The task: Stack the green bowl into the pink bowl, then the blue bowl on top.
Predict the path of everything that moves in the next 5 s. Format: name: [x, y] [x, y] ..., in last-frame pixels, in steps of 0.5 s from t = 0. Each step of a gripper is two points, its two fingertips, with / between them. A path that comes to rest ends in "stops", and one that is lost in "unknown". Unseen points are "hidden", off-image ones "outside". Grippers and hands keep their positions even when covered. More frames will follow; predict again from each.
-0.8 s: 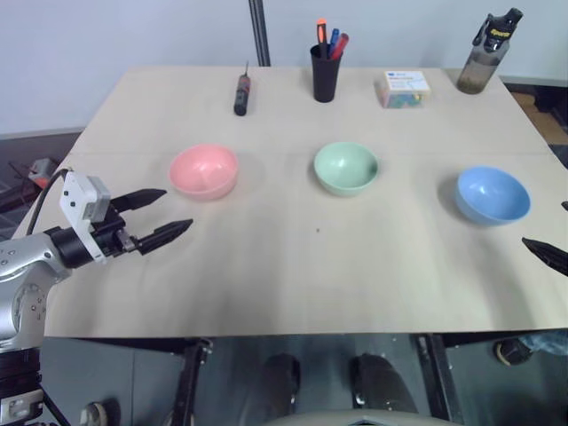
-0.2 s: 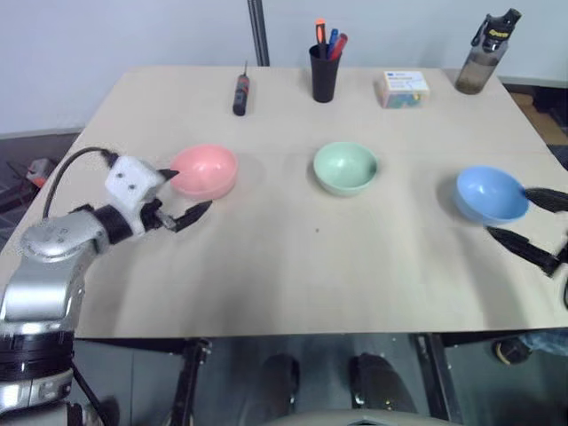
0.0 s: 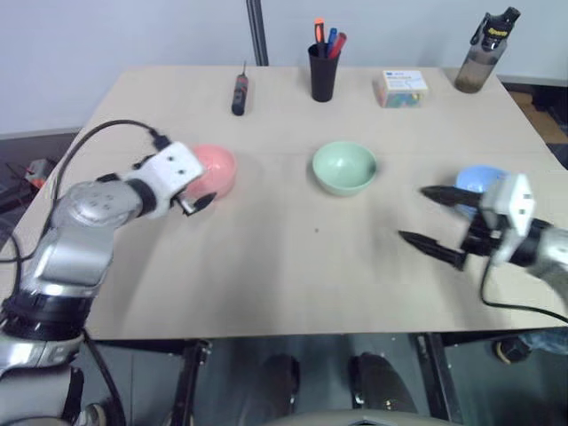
pink bowl: [203, 171] [206, 165] [271, 194] [302, 214] stops
green bowl: [345, 168] [345, 168] [345, 168] [343, 167] [340, 167] [347, 163] [347, 154] [311, 196] [302, 208] stops
blue bowl: [493, 195] [493, 195] [493, 195] [490, 194] [486, 191] [485, 191] [485, 191] [490, 192] [475, 184] [454, 174] [433, 164]
left gripper: [185, 169]/[217, 193] [205, 182]/[218, 193] [273, 219]/[279, 228] [308, 225]/[305, 255] [266, 200]/[277, 237] [244, 193]/[265, 229] [232, 195]/[255, 230] [232, 193]/[252, 229] [242, 186]/[261, 224] [255, 179]/[271, 219] [267, 171]/[282, 214]
right gripper: [419, 190]/[398, 232] [385, 188]/[367, 232] [395, 192]/[374, 233] [409, 183]/[382, 220] [370, 170]/[356, 209] [349, 178]/[346, 195] [348, 180]/[340, 192] [314, 194]/[313, 227] [336, 192]/[333, 221] [374, 186]/[366, 203] [412, 179]/[399, 185]

